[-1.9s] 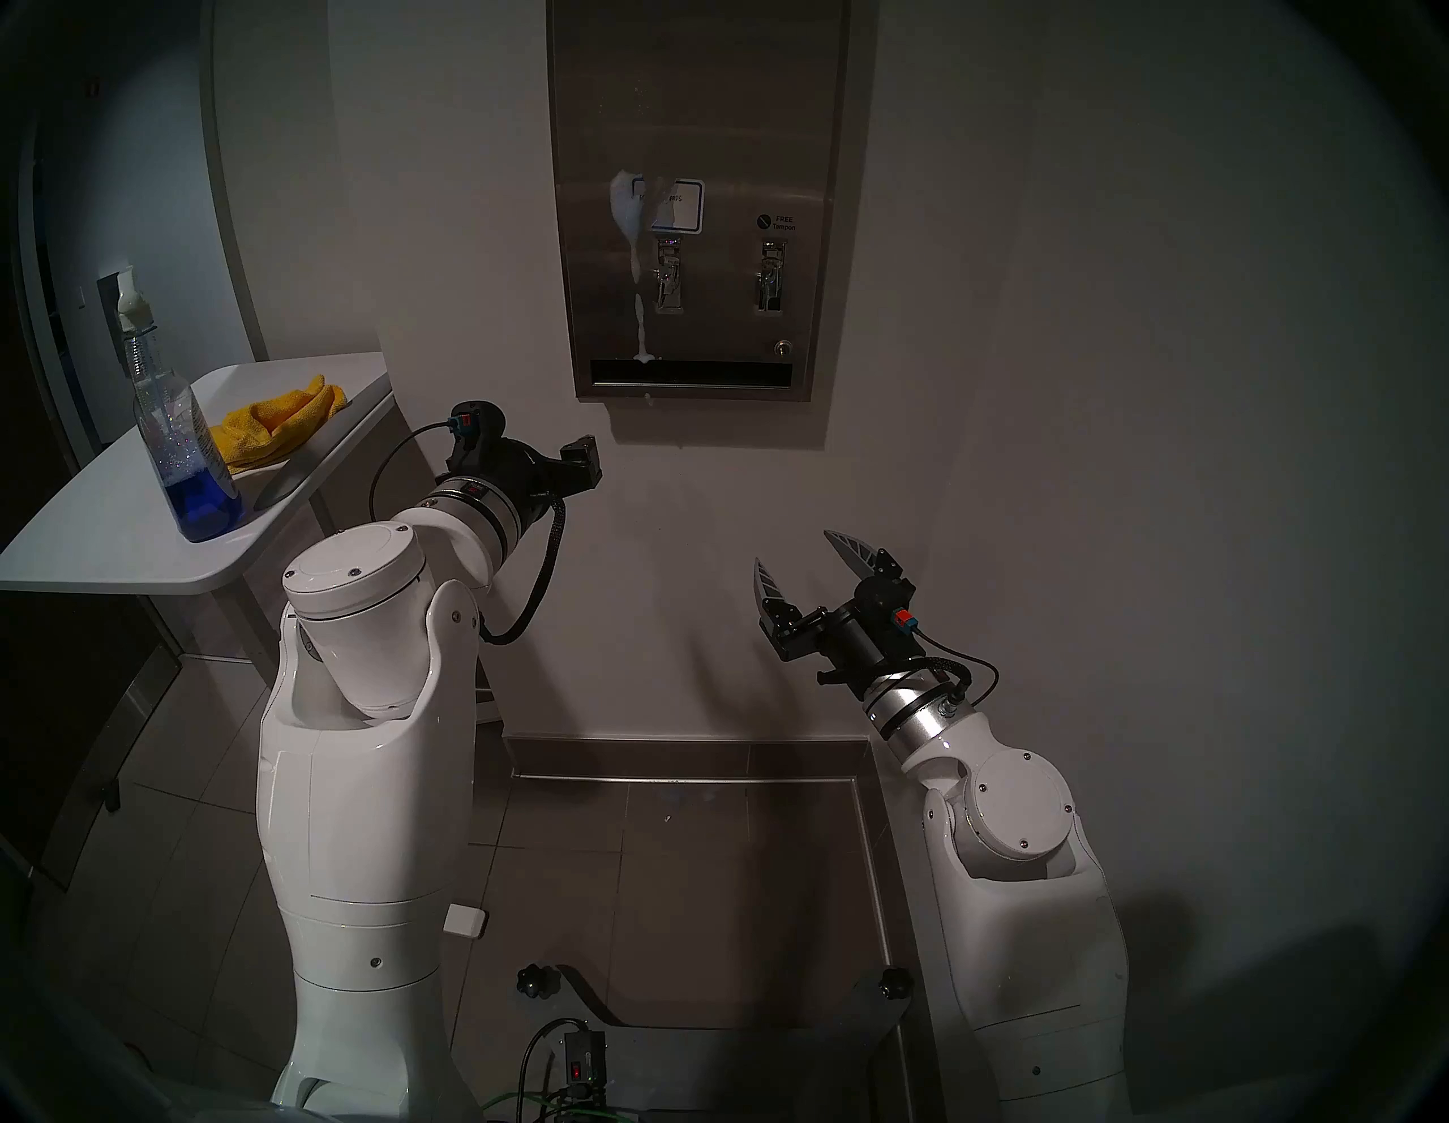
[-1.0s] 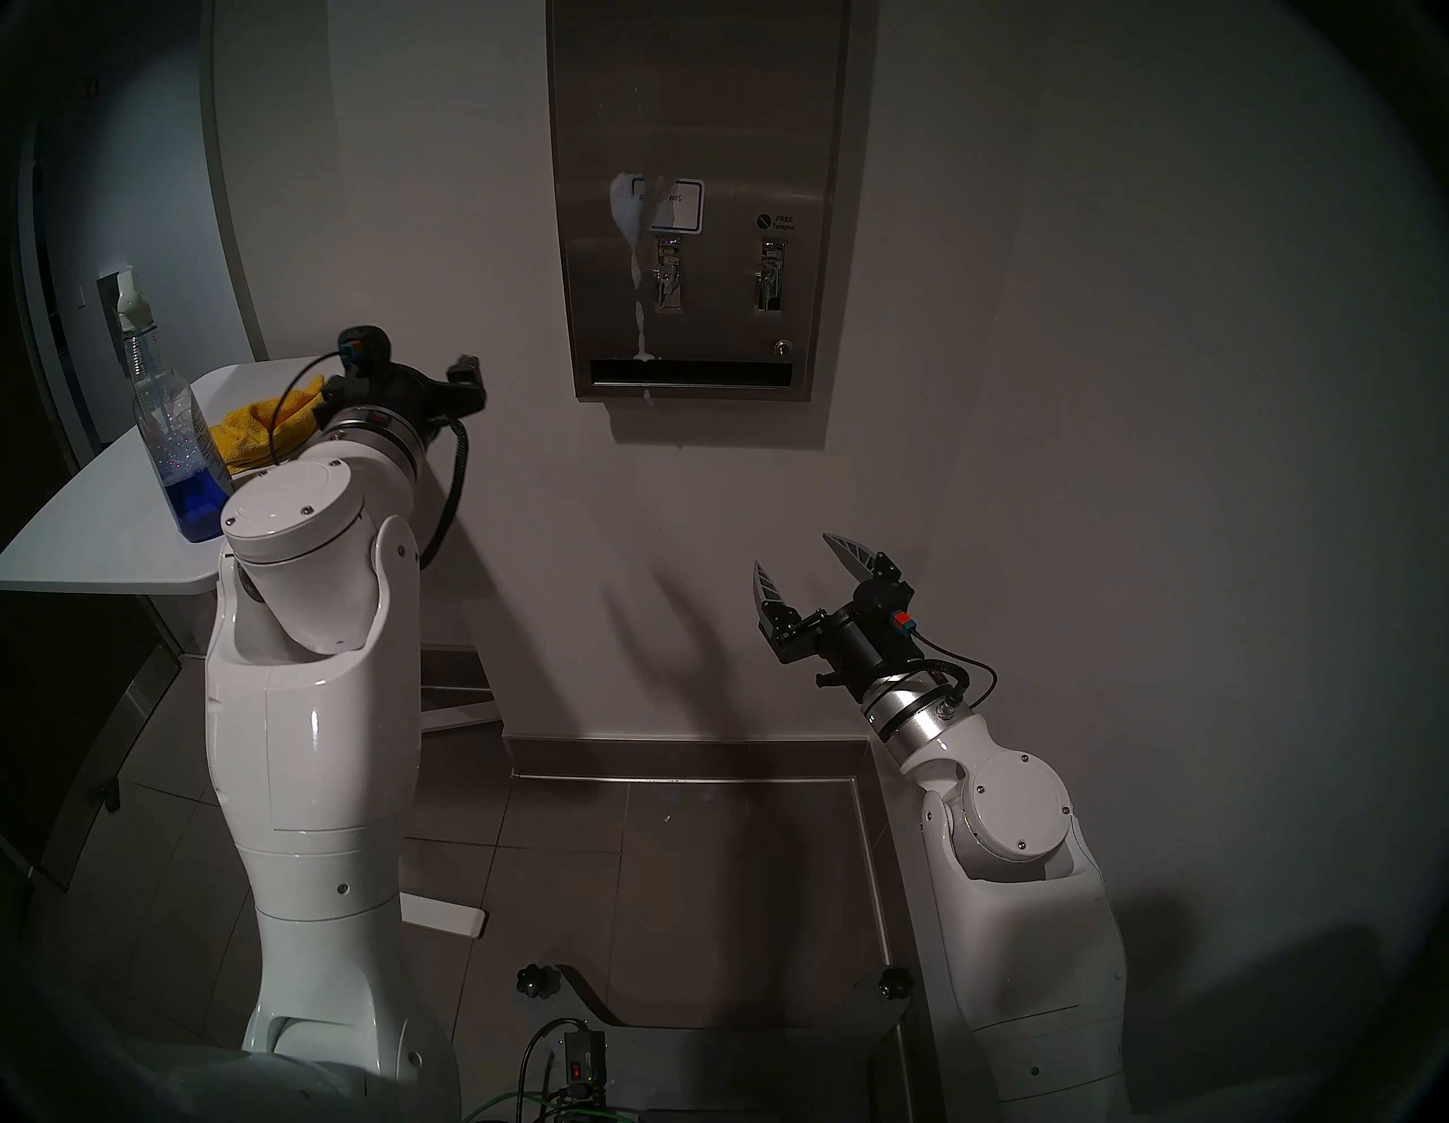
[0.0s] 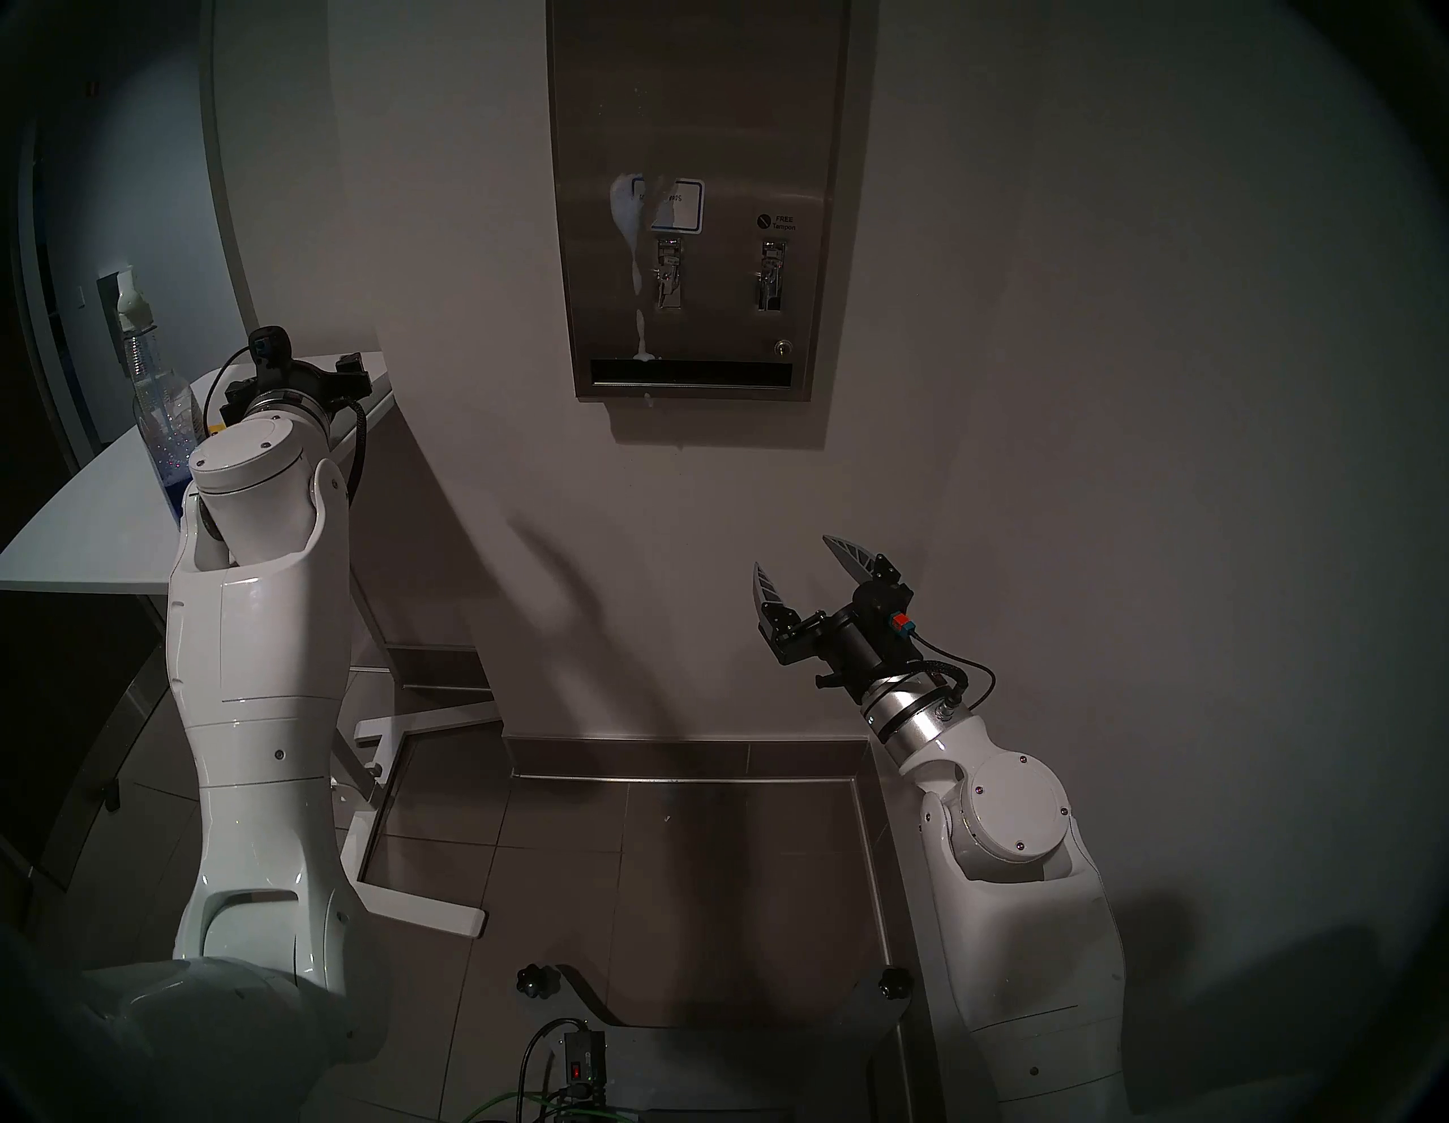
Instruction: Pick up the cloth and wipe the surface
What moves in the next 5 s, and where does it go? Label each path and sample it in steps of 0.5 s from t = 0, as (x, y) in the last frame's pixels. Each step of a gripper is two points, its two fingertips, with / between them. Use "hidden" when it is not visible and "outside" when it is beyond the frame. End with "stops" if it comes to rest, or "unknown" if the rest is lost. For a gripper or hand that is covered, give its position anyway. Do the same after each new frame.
yellow cloth: (276, 423) (276, 423) (276, 423) (281, 421) (287, 408) (298, 365) (317, 301) (397, 287) (477, 273) (521, 273) (552, 299)
robot's left gripper: (261, 381)/(335, 365) (257, 393)/(327, 375) (234, 409)/(300, 388) (231, 419)/(293, 393) (264, 399)/(267, 398) (255, 286)/(258, 285) (260, 163)/(262, 162) (348, 94)/(351, 93) (451, 103)/(454, 102) (499, 132)/(502, 132) (529, 161)/(532, 161)

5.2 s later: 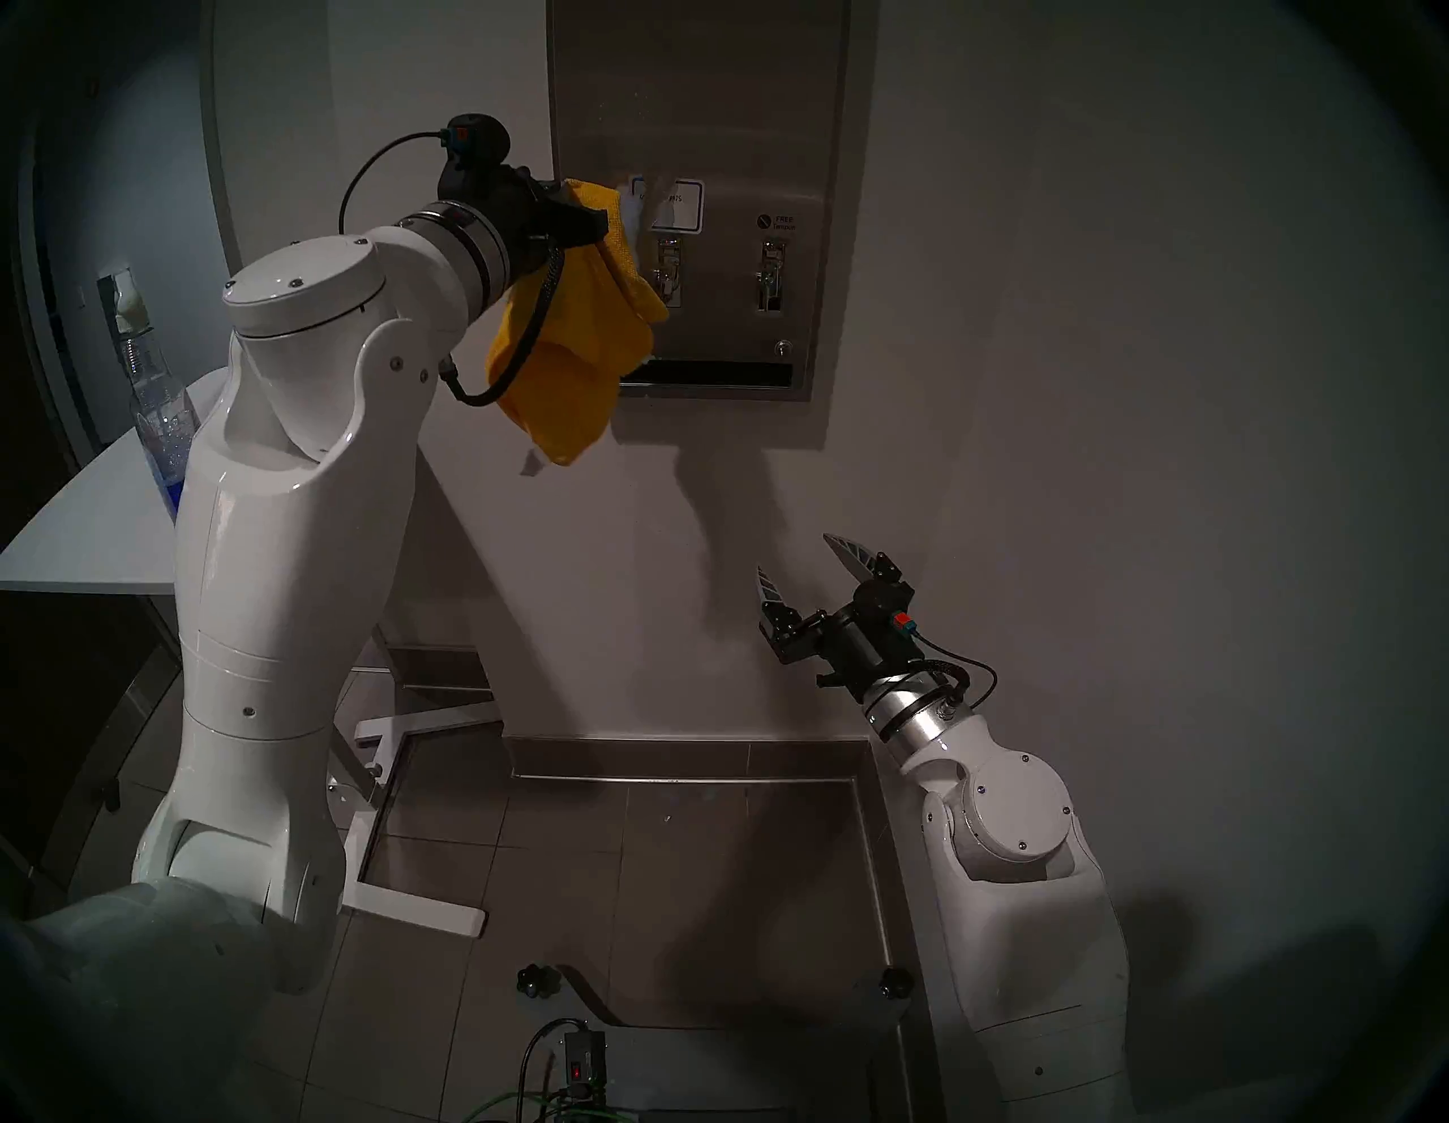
robot's right gripper: (845, 563)/(780, 591) (845, 563)/(779, 591) (845, 563)/(780, 591) (848, 548)/(782, 577) (830, 486)/(764, 526) (778, 439)/(714, 489) (743, 411)/(679, 454) (717, 410)/(657, 438) (690, 396)/(635, 419) (670, 397)/(620, 417) (658, 349)/(606, 369)

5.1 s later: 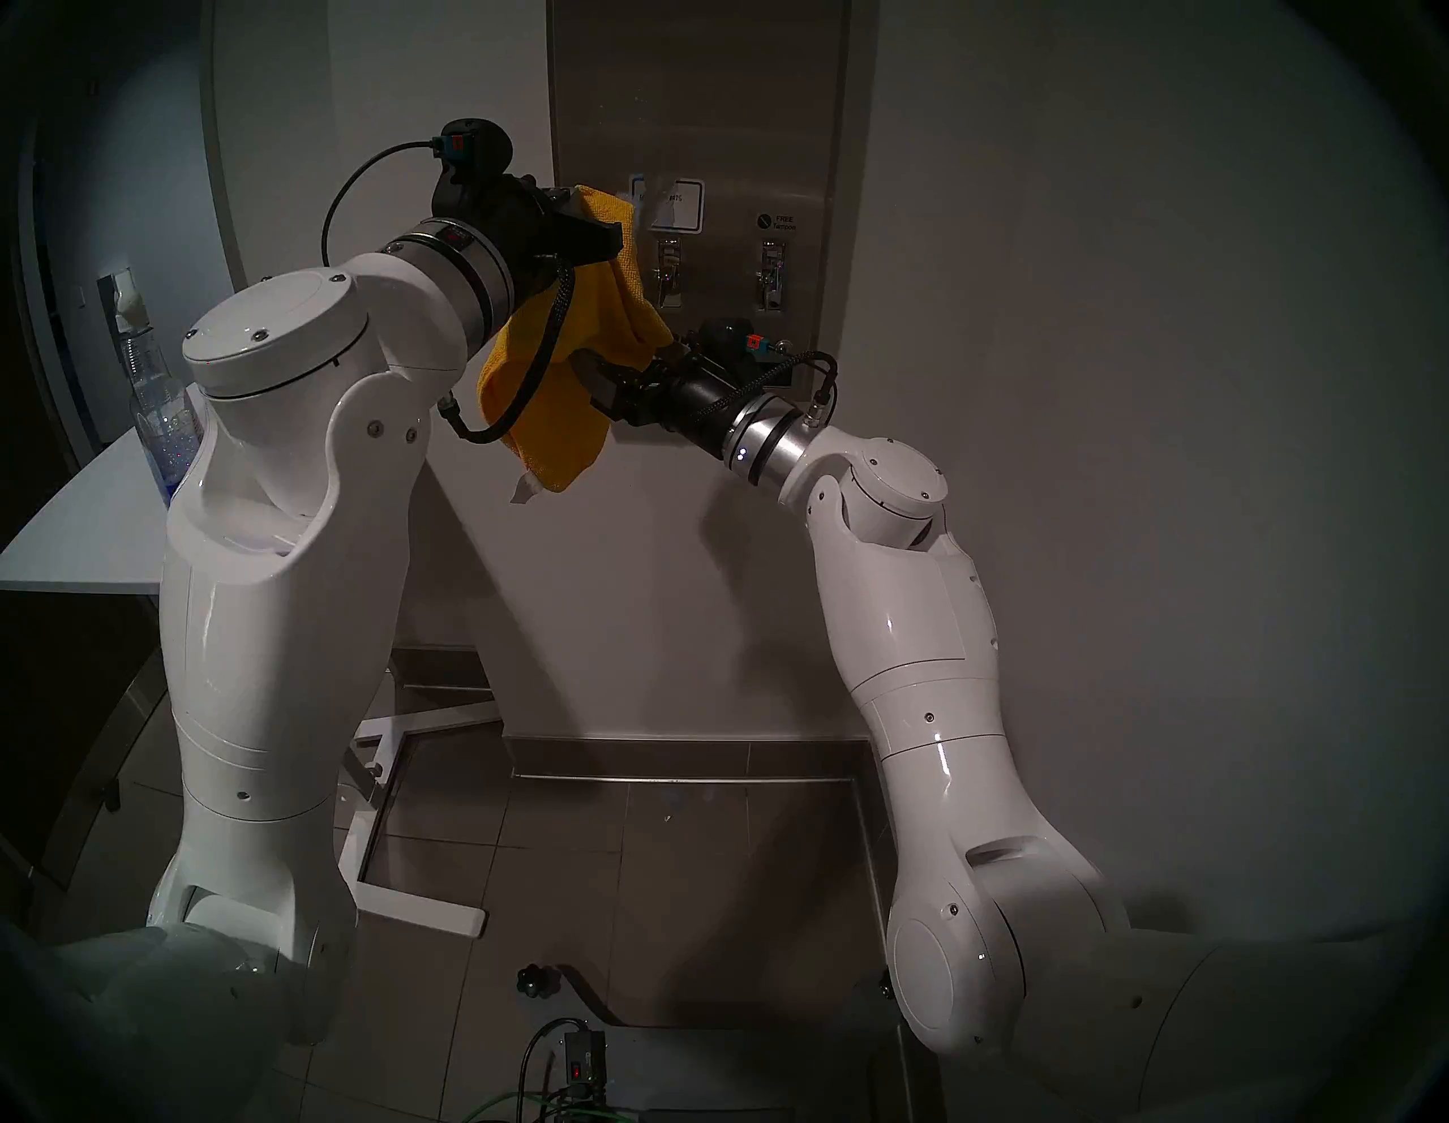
yellow cloth: (570, 333) (566, 333) (608, 402) (631, 412) (657, 348) (672, 294) (633, 303) (624, 319) stops
robot's left gripper: (552, 200)/(555, 200) (551, 199)/(555, 200) (498, 195)/(584, 194) (488, 198)/(582, 192) (487, 199)/(581, 192) (465, 241)/(559, 231) (460, 315)/(551, 300) (447, 309)/(536, 286) stops
robot's right gripper: (656, 344)/(604, 365) (622, 340)/(620, 341) (639, 334)/(637, 335) (677, 325)/(676, 326) (707, 250)/(705, 250) (709, 192)/(707, 193) (675, 178)/(673, 178) (636, 240)/(635, 241) (663, 209)/(661, 210) (654, 229)/(652, 229) (656, 217)/(654, 217)

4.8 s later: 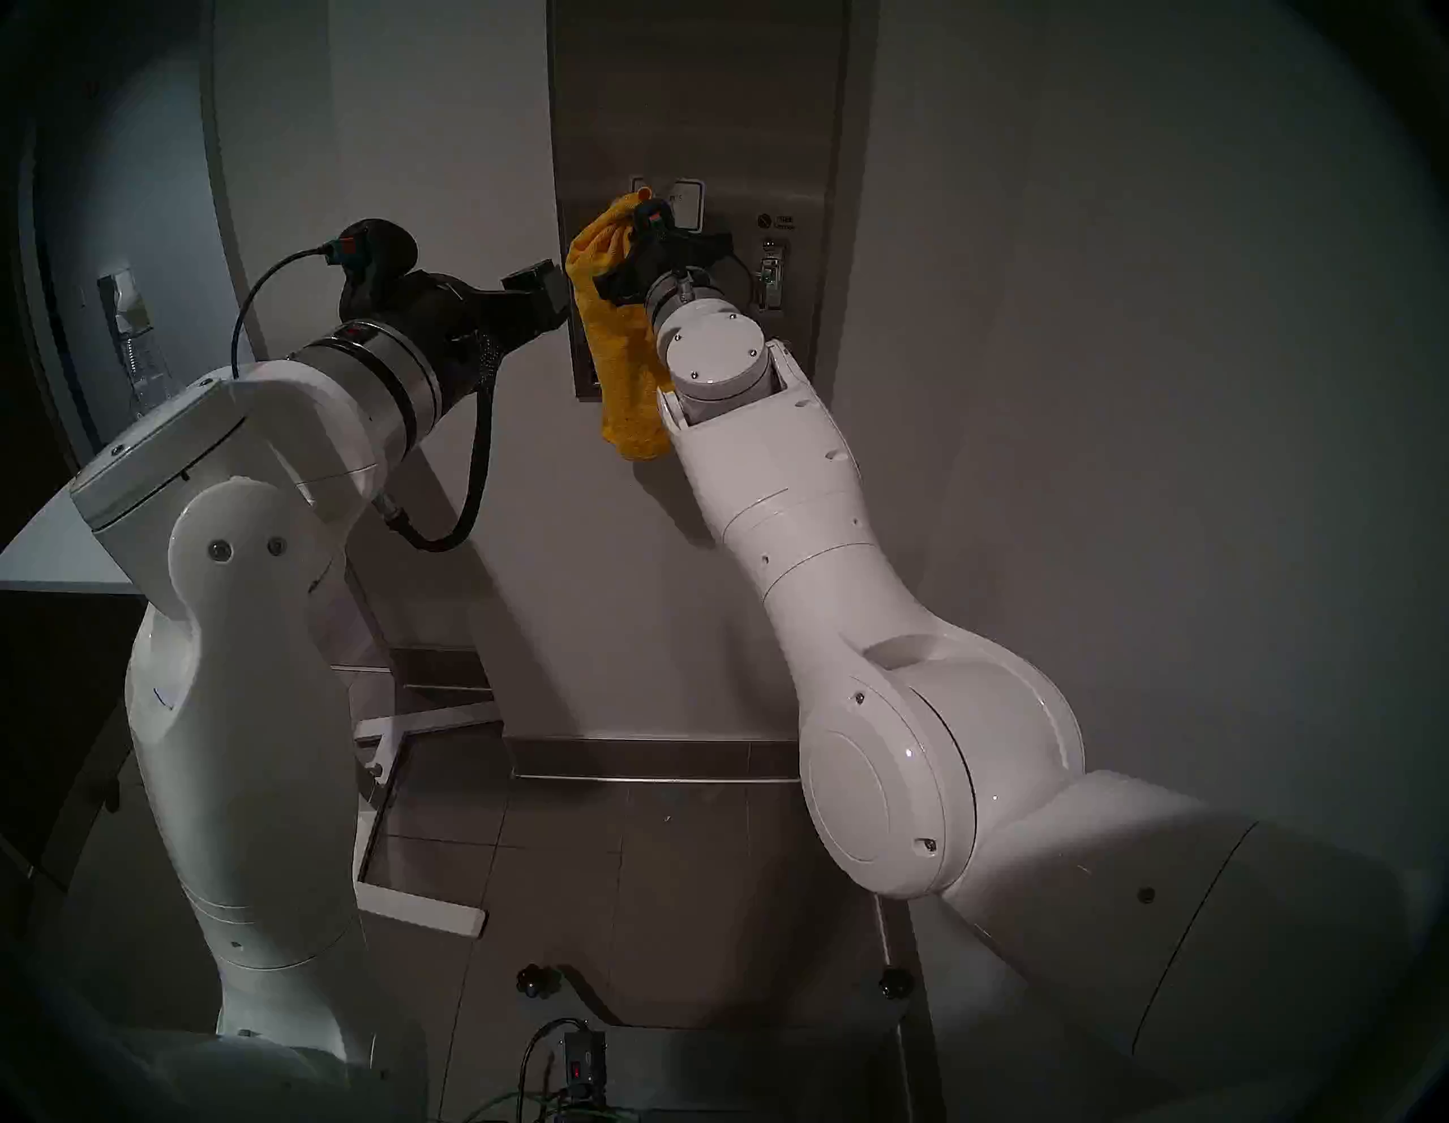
yellow cloth: (629, 324) (629, 310) (632, 292) (633, 244) (634, 273) (625, 315) (609, 383) (604, 391) (609, 318) (614, 192) (628, 249)
robot's right gripper: (650, 230)/(648, 231) (656, 212)/(654, 213) (659, 188)/(657, 189) (665, 145)/(663, 146) (666, 183)/(664, 183) (656, 215)/(654, 215) (630, 312)/(628, 312) (624, 329)/(622, 329) (626, 226)/(625, 226) (646, 58)/(644, 58) (662, 171)/(660, 171)

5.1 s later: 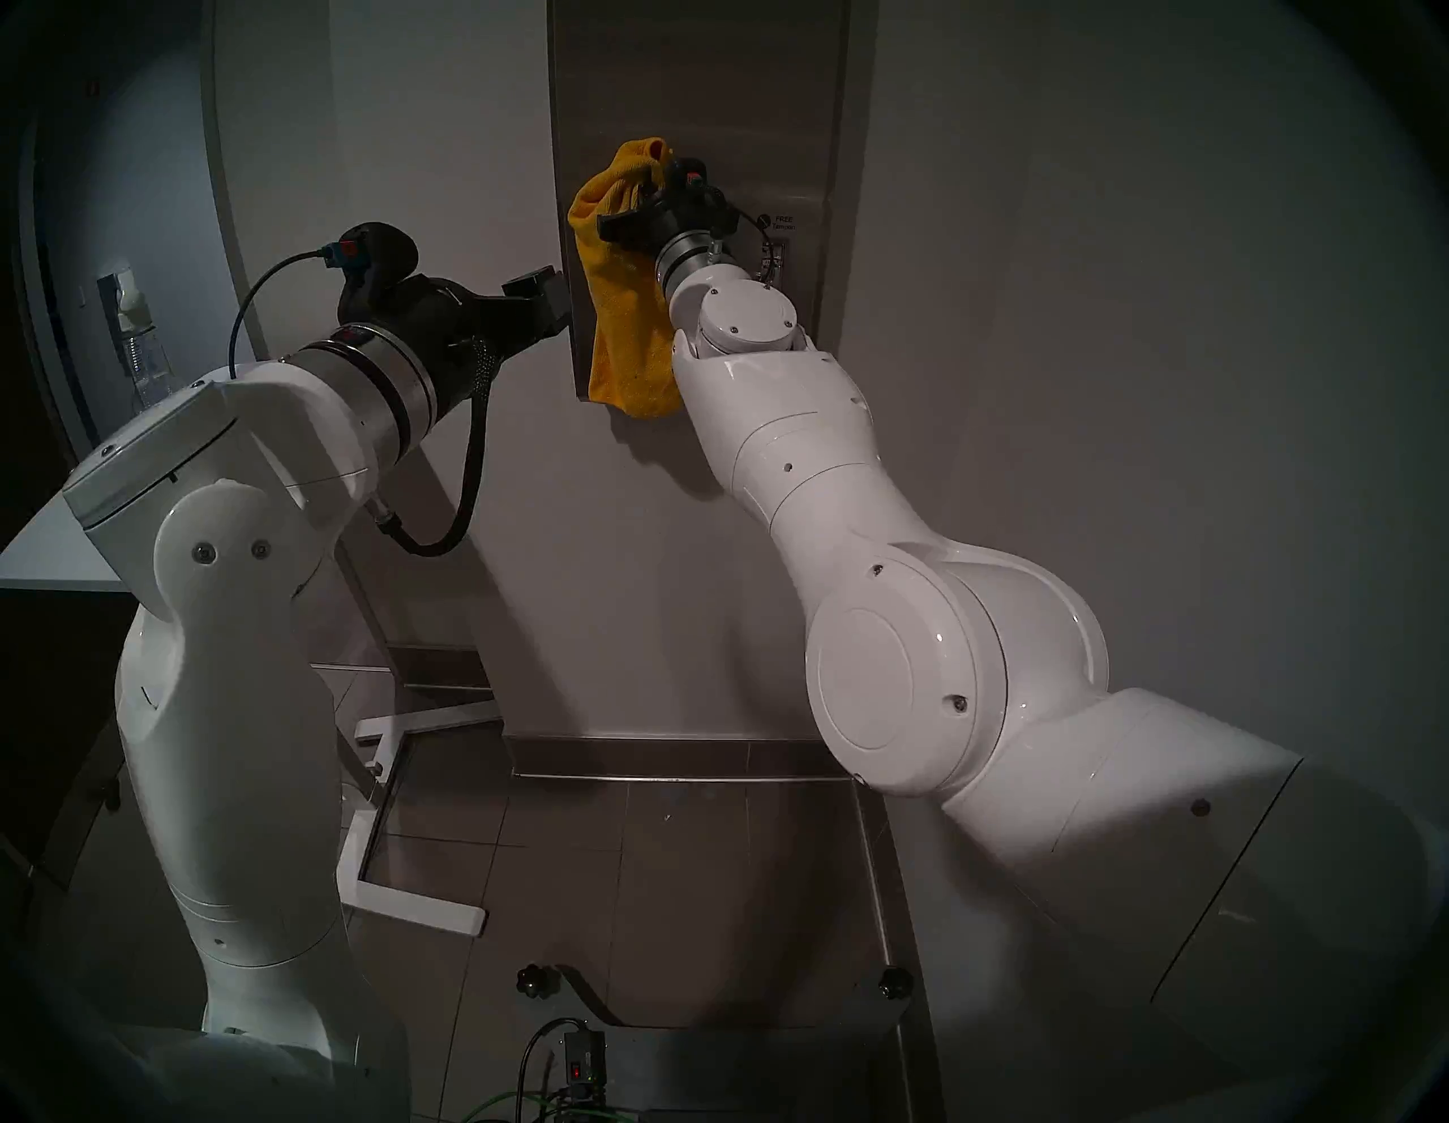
yellow cloth: (632, 279) (632, 292) (614, 396) (623, 401) (636, 257) (632, 259) (623, 298) (615, 336) (608, 365) (609, 347) (616, 300)
robot's right gripper: (657, 189)/(655, 189) (654, 207)/(652, 207) (629, 325)/(628, 325) (634, 320)/(632, 320) (659, 162)/(657, 162) (662, 121)/(660, 121) (631, 187)/(629, 187) (621, 252)/(620, 252) (623, 278)/(622, 278) (641, 329)/(639, 328) (649, 279)/(647, 279)

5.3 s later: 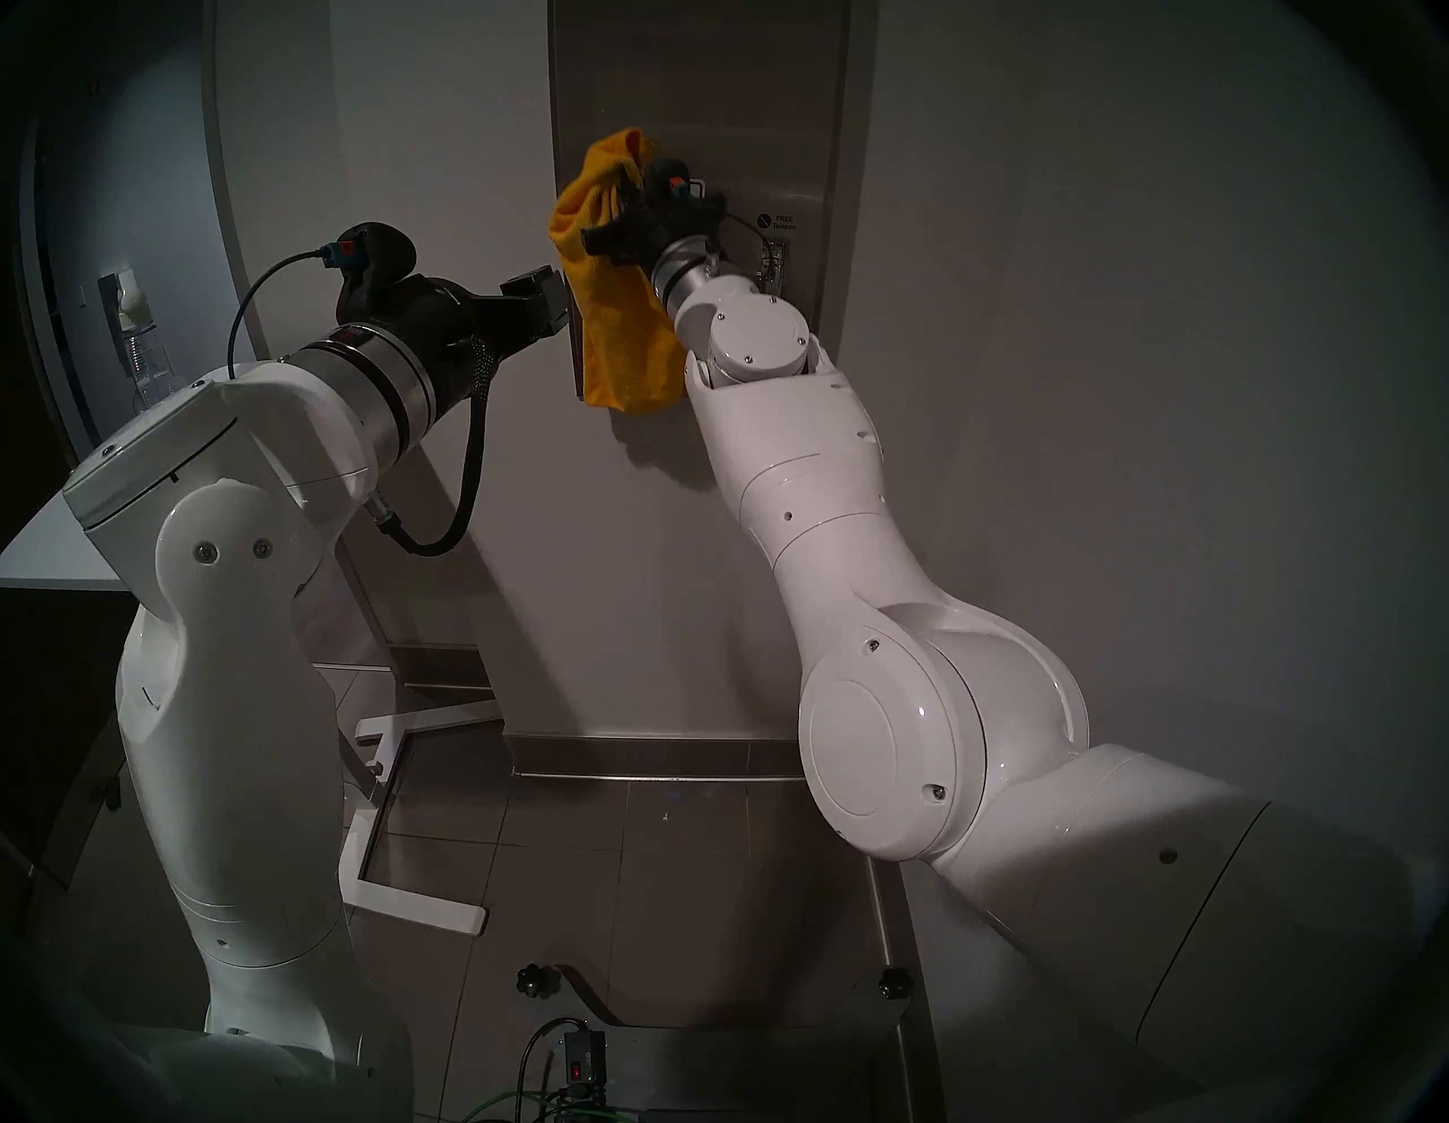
yellow cloth: (620, 272) (543, 226) (533, 226) (520, 276) (506, 232) (489, 154) (512, 186) (460, 208) (442, 211) (424, 213) (410, 215)
robot's left gripper: (447, 315)/(534, 291) (447, 316)/(534, 291) (447, 317)/(534, 293) (448, 320)/(534, 296) (450, 323)/(536, 300) (449, 323)/(535, 299) (448, 321)/(534, 297) (488, 305)/(496, 303) (477, 291)/(485, 291) (430, 269)/(438, 268) (359, 274)/(368, 274)
robot's right gripper: (634, 183)/(632, 183) (569, 106)/(567, 107) (553, 89)/(551, 90) (551, 155)/(549, 156) (545, 92)/(543, 94) outside (556, 63)/(554, 65) (507, 161)/(505, 163) (559, 166)/(506, 205) (584, 155)/(492, 212) (587, 151)/(492, 204)

